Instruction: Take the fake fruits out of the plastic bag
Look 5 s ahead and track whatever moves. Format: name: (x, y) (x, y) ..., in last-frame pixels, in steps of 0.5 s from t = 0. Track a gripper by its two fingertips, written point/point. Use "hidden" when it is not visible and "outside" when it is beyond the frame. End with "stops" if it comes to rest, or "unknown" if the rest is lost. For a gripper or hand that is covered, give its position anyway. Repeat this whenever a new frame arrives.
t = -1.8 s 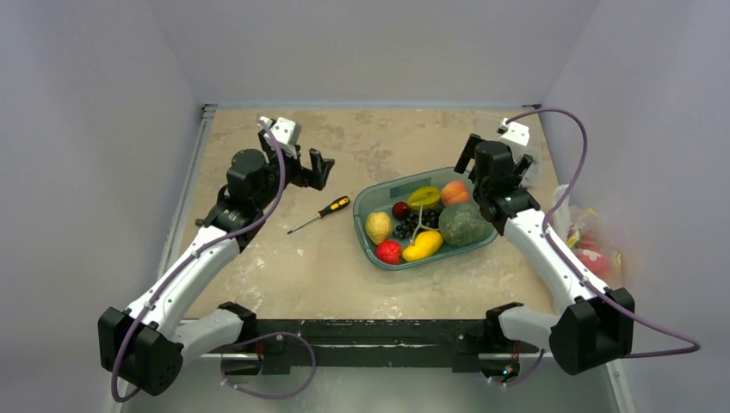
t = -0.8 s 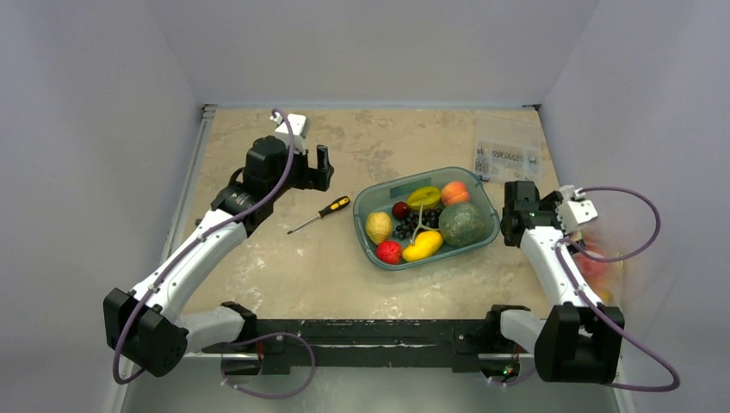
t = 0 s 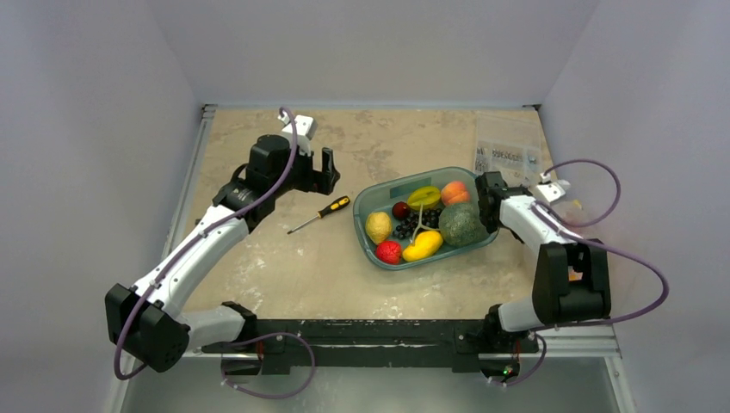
clear plastic bag of fake fruits: (569, 236) (545, 237) (528, 229) (524, 185) (452, 167) (320, 212) (302, 260) (304, 266) (300, 268) (300, 262) (304, 255)
orange-yellow fake mango: (575, 272) hidden hidden hidden hidden hidden (339, 251) (337, 252) hidden hidden (326, 257)
red fake fruit: hidden hidden hidden hidden (478, 180) (339, 234) (319, 278) (316, 284) (314, 287) (317, 279) (323, 270)
robot's left gripper: (307, 166)/(338, 174) (334, 179)/(359, 191) (347, 189)/(370, 207) (348, 188)/(371, 207) (291, 162)/(325, 173) (206, 169)/(250, 165) (236, 226)/(273, 234) (283, 245)/(296, 251) (288, 247)/(289, 247) (277, 241)/(278, 241) (274, 237)/(287, 243)
robot's right gripper: (542, 231)/(543, 232) (522, 213)/(523, 214) (510, 208)/(512, 210) (516, 195)/(518, 196) (452, 133)/(454, 133) (327, 201)/(328, 201) (303, 256)/(304, 255) (300, 251)/(310, 244) (317, 262)/(328, 248) (318, 248)/(319, 246) (327, 244)/(328, 244)

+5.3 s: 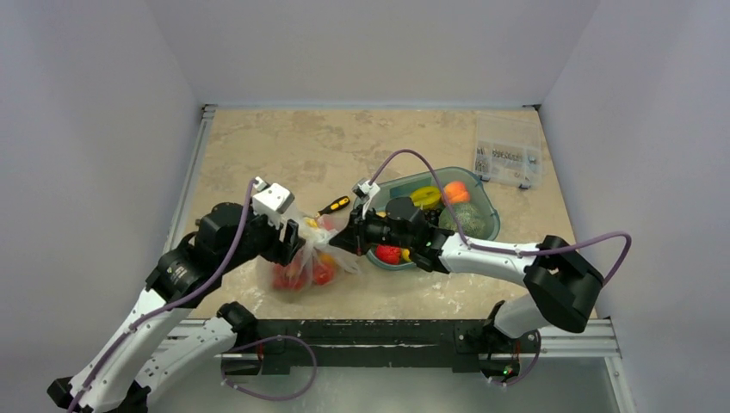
clear plastic bag of fake fruits: (306, 256) (303, 260) (298, 259) (297, 259) (298, 258) (304, 250) (297, 255) (286, 262) (289, 260) (298, 253) (292, 262)
orange-yellow fake mango: (326, 259) (323, 264) (317, 256) hidden hidden (332, 243) hidden hidden hidden (325, 249) (320, 257)
red fake fruit: (323, 273) (320, 277) (316, 269) hidden hidden (319, 260) (314, 264) (307, 270) (309, 270) (316, 265) (314, 273)
robot's left gripper: (284, 225)/(304, 239) (298, 233)/(305, 239) (288, 232)/(289, 233) (285, 230)/(286, 231) (285, 231)/(286, 232) (276, 226)/(277, 227) (273, 225)/(274, 226) (276, 226)/(277, 227) (274, 225)/(275, 226) (269, 225)/(272, 227) (273, 200)/(300, 214)
robot's right gripper: (330, 241)/(331, 241) (321, 248)/(322, 247) (325, 236)/(327, 235) (314, 247)/(330, 228) (298, 244)/(304, 236) (332, 209)/(333, 208) (323, 229)/(330, 224) (295, 233)/(314, 212) (315, 231)/(318, 228) (323, 228)/(324, 227) (324, 233)/(324, 232)

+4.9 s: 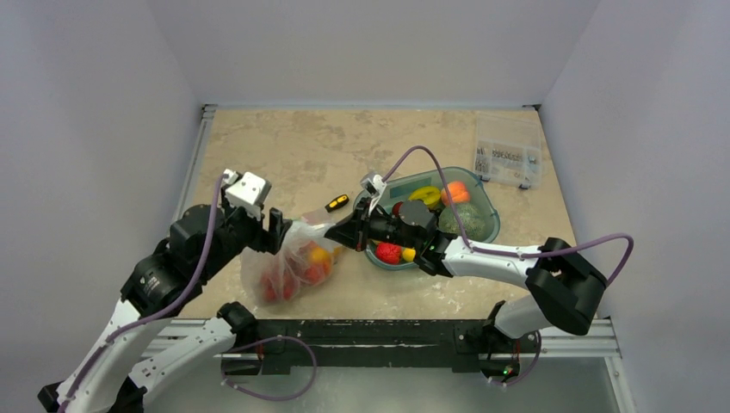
orange-yellow fake mango: (319, 257) (321, 257) (327, 252) (326, 256) (325, 264) (324, 264) (329, 255) (325, 244) (326, 241) (334, 248) (312, 234)
robot's left gripper: (265, 206)/(291, 220) (286, 219)/(290, 221) (255, 224)/(257, 224) (273, 227)/(274, 227) (274, 227)/(274, 228) (274, 227)/(275, 228) (273, 231)/(274, 232) (283, 257)/(292, 269) (239, 190)/(277, 201) (282, 210)/(314, 224) (314, 208)/(317, 210)
robot's right gripper: (324, 232)/(324, 231) (325, 232)/(325, 231) (341, 226)/(342, 225) (307, 211)/(325, 195) (307, 234)/(322, 214) (305, 247)/(317, 221) (306, 210)/(307, 210) (290, 188)/(291, 188) (289, 190)/(301, 189) (319, 187)/(345, 182) (353, 231)/(372, 211)

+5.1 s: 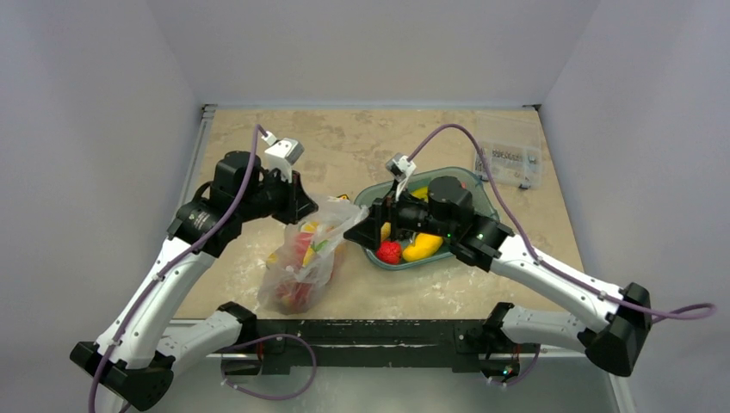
clear plastic bag of fake fruits: (306, 256) (289, 242) (273, 247) (272, 243) (275, 248) (275, 248) (275, 249) (287, 246) stops
orange-yellow fake mango: (308, 232) (311, 226) (286, 230) (283, 226) (285, 232) (284, 232) (280, 234) (281, 227) (284, 223) stops
robot's left gripper: (316, 205)/(317, 206) (281, 167)/(282, 168) (263, 152)/(267, 152) (213, 197)/(255, 197) (254, 228)/(276, 226) (267, 222)/(284, 220) (274, 222)/(275, 222) (272, 217)/(273, 218) (261, 217)/(262, 217) (208, 225)/(209, 224) (233, 218)/(234, 218)
robot's right gripper: (344, 234)/(361, 215) (295, 264)/(296, 263) (282, 318)/(283, 316) (286, 290)/(287, 288) (289, 289)/(290, 288) (289, 290)/(289, 289) (289, 276)/(307, 251) (296, 222)/(321, 212) (295, 243)/(299, 242) (335, 221)/(336, 221) (334, 224)/(359, 211)

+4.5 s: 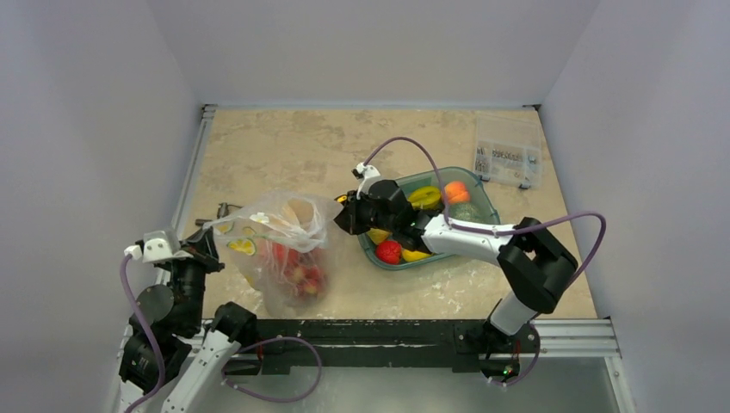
orange-yellow fake mango: (291, 216) (287, 220) (283, 224) (274, 229) (278, 230) stops
red fake fruit: (287, 257) (288, 255) (289, 254) (292, 255) (298, 250) (304, 246) hidden hidden hidden hidden (295, 251)
robot's left gripper: (207, 225)/(209, 224) (234, 218)/(236, 218) (238, 218)/(239, 218) (237, 218)/(238, 217) (246, 211)/(247, 211) (244, 213)/(245, 213) (244, 213)/(245, 213) (251, 214)/(252, 214) (241, 227)/(268, 225) (237, 279)/(268, 260) (267, 268)/(268, 268)
robot's right gripper: (335, 221)/(336, 221) (336, 223)/(360, 209) (337, 238)/(350, 207) (299, 274)/(299, 273) (277, 311)/(277, 309) (290, 330)/(298, 304) (301, 266)/(308, 258) (298, 241)/(306, 240) (292, 270)/(307, 261) (287, 276)/(293, 271) (290, 256)/(298, 252)

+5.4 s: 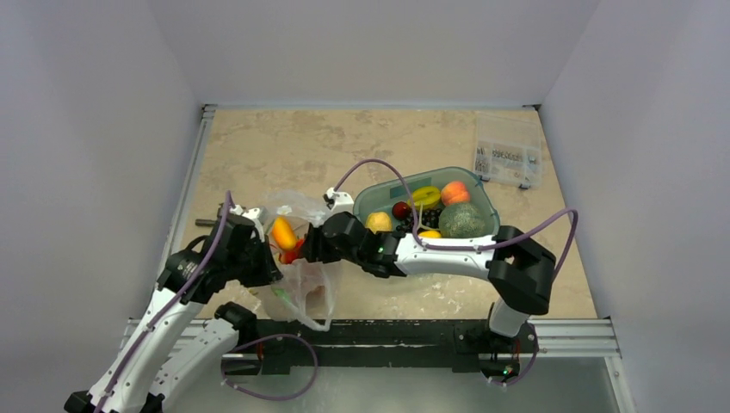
orange-yellow fake mango: (283, 234) (280, 239) (277, 243) hidden hidden hidden (276, 237) hidden hidden hidden (287, 256)
robot's left gripper: (281, 276)/(282, 276) (284, 277)/(285, 277) (289, 273)/(290, 273) (291, 275)/(292, 275) (290, 276)/(291, 276) (292, 273)/(293, 273) (290, 276)/(291, 276) (295, 280)/(295, 280) (291, 294)/(292, 295) stops
robot's right gripper: (302, 248)/(316, 245) (289, 246)/(312, 239) (284, 234)/(309, 224) (280, 247)/(302, 236) (285, 240)/(287, 239) (281, 216)/(283, 215) (288, 226)/(294, 224) (279, 227)/(294, 221) (288, 242)/(307, 228) (283, 247)/(284, 246) (289, 226)/(290, 225)

